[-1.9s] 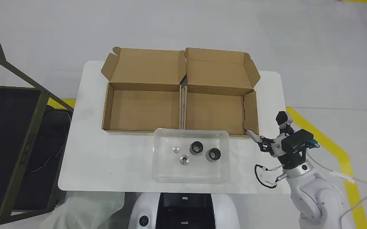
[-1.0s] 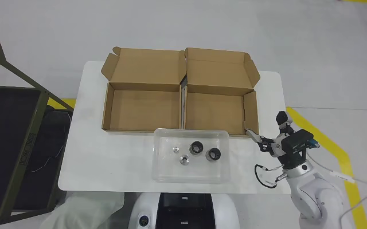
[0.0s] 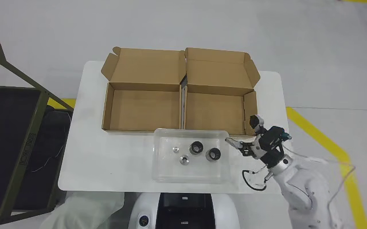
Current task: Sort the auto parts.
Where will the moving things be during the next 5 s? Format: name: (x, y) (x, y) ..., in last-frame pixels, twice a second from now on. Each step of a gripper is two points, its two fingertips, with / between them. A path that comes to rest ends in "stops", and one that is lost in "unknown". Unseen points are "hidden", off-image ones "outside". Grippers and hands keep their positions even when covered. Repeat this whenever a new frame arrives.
dark metal cylindrical sleeve: (213, 155) (213, 155) (213, 155) (213, 155) hidden (213, 155) (213, 154) (211, 152) (206, 146) (200, 131) (203, 114)
robot's right gripper: (225, 141)/(253, 116) (203, 159)/(222, 128) (201, 174)/(210, 136) (205, 171)/(211, 134) (209, 171)/(213, 136) (212, 169)/(215, 138) (211, 166)/(212, 143) (210, 158)/(210, 145) (206, 156)/(207, 141) (196, 138)/(199, 122) (199, 120)/(209, 103)

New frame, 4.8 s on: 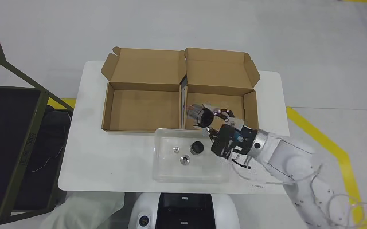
dark metal cylindrical sleeve: (200, 116) (208, 111) (207, 110) (202, 110) stops
robot's right gripper: (194, 124)/(202, 107) (204, 118)/(215, 101) (201, 118)/(210, 102) (194, 117)/(201, 104) (194, 114)/(200, 102) (193, 113)/(199, 103) (193, 114)/(199, 103) (186, 117)/(203, 89) (180, 141)/(194, 103) (187, 165)/(197, 125) (194, 170)/(201, 135)

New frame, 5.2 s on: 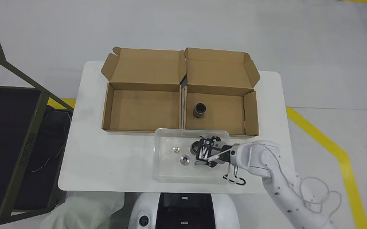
dark metal cylindrical sleeve: (197, 148) (197, 148) (196, 148) (194, 147) (181, 142) (174, 129) (199, 114) (230, 104) (246, 104) (236, 102) (230, 96)
robot's right gripper: (196, 166)/(202, 134) (195, 163)/(201, 135) (193, 159)/(198, 137) (191, 153)/(194, 141) (180, 150)/(183, 136) (167, 138)/(172, 121) (190, 123)/(199, 105) (233, 112)/(245, 93) (242, 115)/(254, 95) (235, 113)/(246, 94) (223, 102)/(233, 88)

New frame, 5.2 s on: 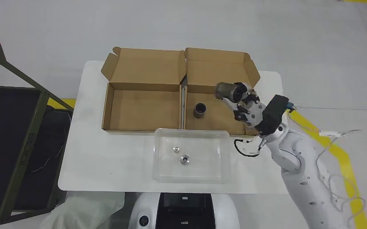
dark metal cylindrical sleeve: (229, 92) (226, 99) (222, 105) (219, 109) (216, 113) stops
robot's right gripper: (223, 97)/(233, 85) (219, 99)/(229, 91) (216, 109)/(225, 101) (213, 112)/(221, 105) (210, 114)/(218, 107) (207, 116)/(216, 108) (206, 117)/(220, 105) (204, 113)/(219, 98) (190, 132)/(203, 110) (185, 158)/(196, 130) (183, 169)/(191, 141)

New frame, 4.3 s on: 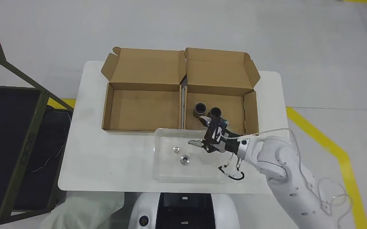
silver metal bushing: (185, 160) (185, 160) (185, 160) (185, 160) (185, 160) (184, 160) (181, 153) (177, 141) (187, 121) (213, 103) (228, 101)
robot's right gripper: (189, 145)/(201, 118) (182, 168)/(191, 139) (183, 170)/(190, 145) (181, 173)/(188, 149) (181, 172)/(186, 151) (181, 165)/(182, 157) (178, 160)/(180, 152) (175, 142)/(179, 133) (176, 124)/(181, 113) (208, 105)/(214, 95) (222, 106)/(229, 95)

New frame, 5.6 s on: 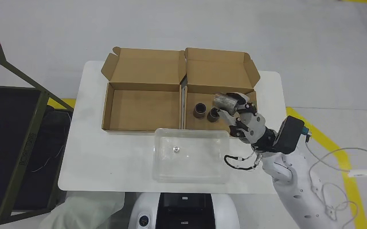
silver metal bushing: (226, 104) (202, 107) (183, 111) (176, 113) (176, 113) (168, 111) (156, 108) (145, 111) (143, 113) stops
robot's right gripper: (221, 108)/(227, 97) (196, 107)/(202, 98) (175, 116)/(179, 108) (172, 116)/(176, 108) (172, 116)/(176, 108) (163, 117)/(166, 109) (151, 110)/(155, 103) (139, 115)/(143, 108) (139, 115)/(143, 109) (138, 119)/(145, 108) (135, 116)/(143, 102)

